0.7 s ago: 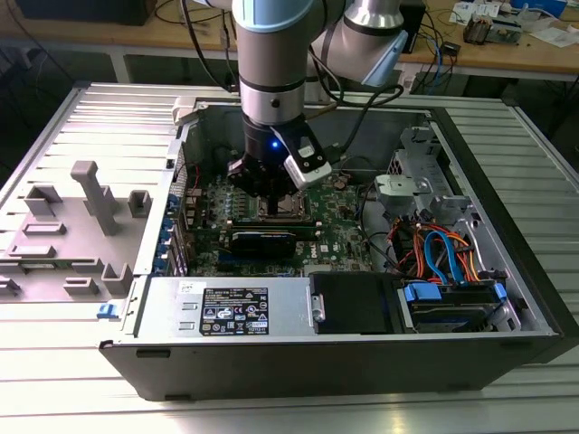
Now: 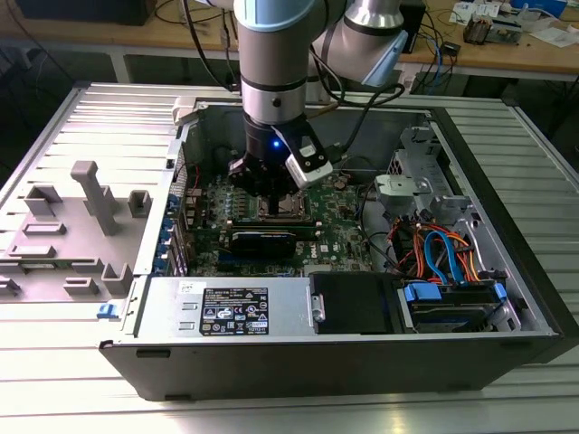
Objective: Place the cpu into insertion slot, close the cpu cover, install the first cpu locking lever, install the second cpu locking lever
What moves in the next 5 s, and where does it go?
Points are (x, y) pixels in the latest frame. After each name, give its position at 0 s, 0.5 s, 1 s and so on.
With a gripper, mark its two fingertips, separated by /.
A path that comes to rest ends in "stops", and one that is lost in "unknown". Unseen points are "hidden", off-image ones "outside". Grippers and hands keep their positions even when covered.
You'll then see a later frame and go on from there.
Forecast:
gripper: (272, 209)/(272, 209) (271, 207)/(271, 207) (265, 209)/(264, 209) (263, 208)/(263, 208) (263, 209)/(263, 209) (263, 211)/(263, 211) (263, 212)/(263, 212) (261, 213)/(260, 213) stops

